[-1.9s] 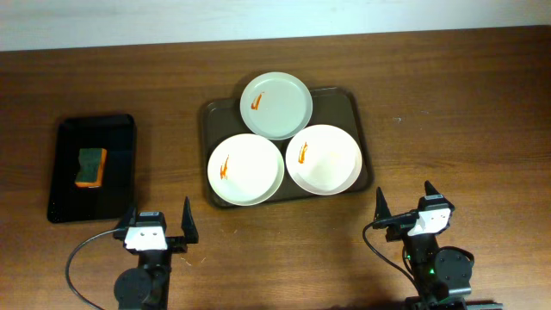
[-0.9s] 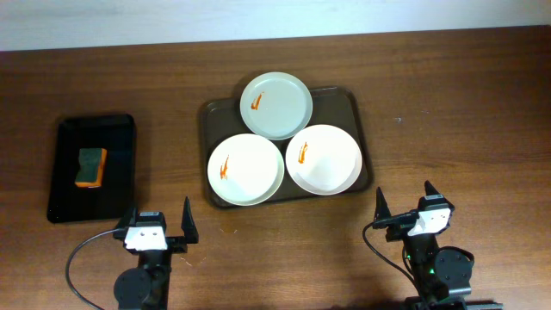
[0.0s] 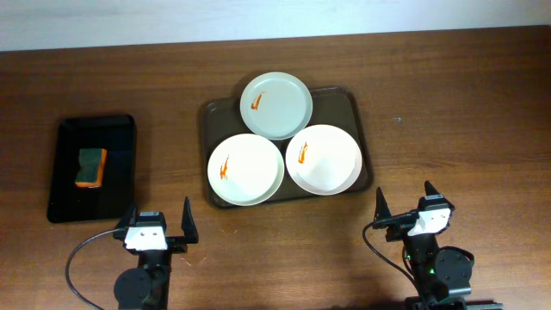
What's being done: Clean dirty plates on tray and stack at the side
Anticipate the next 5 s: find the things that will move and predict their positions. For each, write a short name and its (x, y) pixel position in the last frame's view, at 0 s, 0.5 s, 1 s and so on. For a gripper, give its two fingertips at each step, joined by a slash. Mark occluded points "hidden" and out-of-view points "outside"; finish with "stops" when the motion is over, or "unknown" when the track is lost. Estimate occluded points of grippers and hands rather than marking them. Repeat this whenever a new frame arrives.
robot's left gripper: (133, 203)/(181, 200) (133, 203)/(181, 200) (133, 203)/(181, 200) (133, 203)/(181, 200) (133, 203)/(181, 200) (207, 217)/(241, 268) (134, 179)/(186, 183) (96, 144)/(147, 134) (65, 159)/(104, 141) (55, 156)/(94, 142) (61, 151)/(96, 141)

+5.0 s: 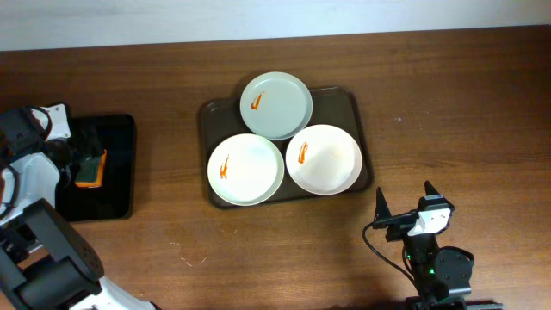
green and orange sponge: (90, 167) (90, 167) (92, 168) (93, 167) (90, 169) (90, 170) (91, 171) (93, 172) (95, 169) (99, 146) (102, 131)
robot's left gripper: (61, 151)/(96, 141) (80, 162)/(107, 158) (77, 168)/(114, 161) (86, 177)/(99, 175) (80, 158)/(80, 158) (94, 176)/(95, 176) (78, 158)/(87, 156) (84, 177)/(105, 173) (75, 174)/(111, 167) (88, 148)/(98, 144) (78, 158)/(104, 148)

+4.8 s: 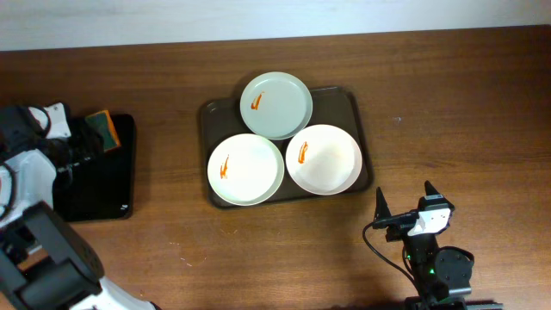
green and orange sponge: (102, 132) (101, 131) (99, 131) (108, 149) (113, 160) (103, 150) (100, 149) (111, 166) (133, 165) (179, 154) (224, 144)
robot's left gripper: (71, 151)/(97, 141) (91, 135)/(114, 129) (102, 142)/(107, 141) (110, 166)/(110, 166) (90, 160)/(117, 154) (111, 160)/(111, 160) (89, 134)/(89, 134) (95, 133)/(95, 133) (83, 122)/(83, 122) (71, 79)/(71, 79) (235, 148)/(235, 148)

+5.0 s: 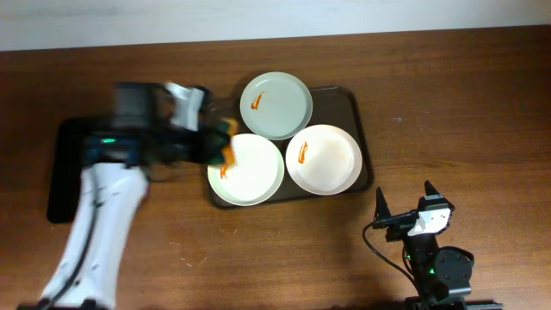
green and orange sponge: (222, 143) (245, 162) (254, 170) stops
robot's left gripper: (226, 140)/(226, 140) (251, 166)/(259, 165) (213, 150)/(253, 143) (199, 176)/(241, 169) (195, 175)/(237, 169) (195, 173)/(236, 167) (196, 172)/(237, 165) (196, 172)/(237, 165) (196, 172)/(237, 165) (223, 163)/(254, 164) (215, 145)/(231, 143)
robot's right gripper: (380, 188)/(424, 182) (380, 188)/(424, 182) (380, 188)/(424, 182) (380, 188)/(424, 182) (358, 203)/(392, 178) (335, 152)/(355, 138) (283, 174)/(298, 175) (272, 185)/(286, 187) (273, 176)/(283, 176) (281, 175)/(281, 175) (281, 176)/(281, 176)

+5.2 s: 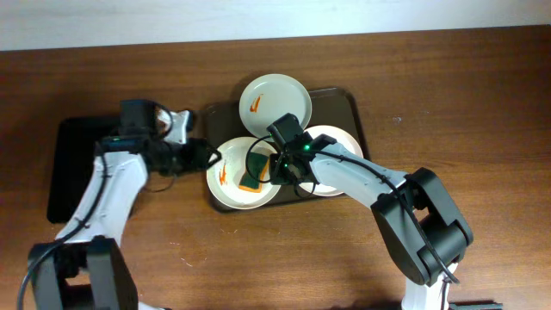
green and orange sponge: (254, 172) (254, 172) (253, 172) (249, 172) (221, 162) (237, 169) (209, 175) (195, 164) (181, 153) (172, 153) (167, 161)
cream white plate: (244, 173) (244, 173) (245, 173) (245, 173) (244, 174) (244, 174) (238, 176) (237, 176) (237, 176) (244, 170) (256, 158)
robot's left gripper: (199, 161)/(215, 157) (240, 168)/(255, 167) (245, 171)/(260, 171) (245, 173)/(245, 173) (207, 168)/(207, 168) (233, 170)/(233, 170) (199, 173)/(199, 173) (221, 173)/(221, 173) (195, 176)/(195, 176) (148, 165)/(148, 165) (155, 164)/(155, 164)
robot's right gripper: (280, 175)/(281, 175) (281, 175)/(281, 175) (281, 175)/(282, 175) (281, 175)/(282, 175) (280, 176)/(280, 176) (280, 176)/(281, 176) (275, 177)/(275, 177) (277, 177)/(277, 177) (273, 177)/(273, 177) (281, 164)/(281, 164) (276, 128)/(276, 128)

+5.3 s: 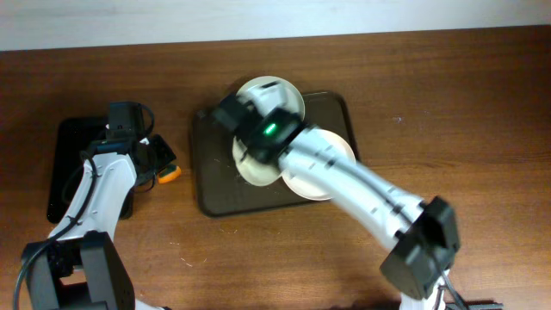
green and orange sponge: (164, 165) (167, 164) (170, 162) (178, 162) (211, 167) (234, 163) (233, 159) (221, 155) hidden hidden (211, 179)
cream white plate: (263, 152) (316, 145) (370, 138) (413, 133) stops
pale grey-green plate: (268, 110) (263, 112) (258, 115) (251, 127) (241, 168) (247, 163) (243, 163) (235, 166) (233, 168) (244, 153) (255, 138)
robot's left gripper: (156, 164)/(156, 164) (156, 164)/(156, 164) (156, 164)/(156, 164) (165, 159)/(165, 159) (205, 166)/(205, 166) (239, 161)/(239, 161) (206, 165)/(206, 165) (225, 162)/(225, 162) (185, 142)/(185, 142) (206, 162)/(206, 162) (199, 169)/(199, 169)
robot's right gripper: (288, 131)/(288, 131) (438, 130)/(455, 142) (295, 104)/(331, 103) (276, 130)/(279, 129) (276, 160)/(277, 160) (283, 157)/(284, 157) (271, 162)/(271, 162) (271, 163)/(271, 163) (268, 164)/(268, 164) (265, 163)/(265, 163) (268, 152)/(268, 152)

